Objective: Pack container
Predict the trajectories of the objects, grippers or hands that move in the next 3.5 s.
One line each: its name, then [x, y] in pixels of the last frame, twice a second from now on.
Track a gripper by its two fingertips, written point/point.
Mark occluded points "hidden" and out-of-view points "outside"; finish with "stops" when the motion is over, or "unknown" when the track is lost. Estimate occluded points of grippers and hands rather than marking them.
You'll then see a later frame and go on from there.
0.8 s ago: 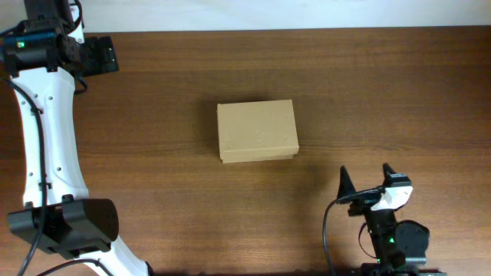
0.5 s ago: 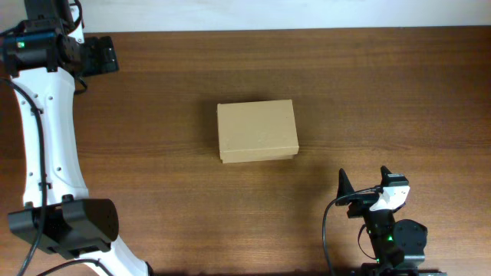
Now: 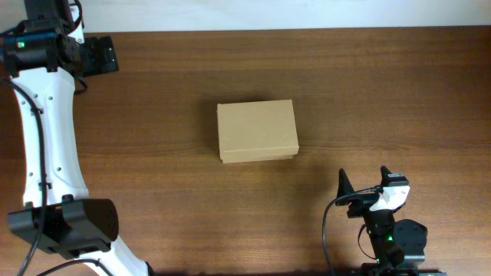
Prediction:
robot's left gripper: [63, 69]/[109, 60] [48, 122]/[101, 109] [127, 186]/[167, 184] [130, 186]/[170, 186] stops

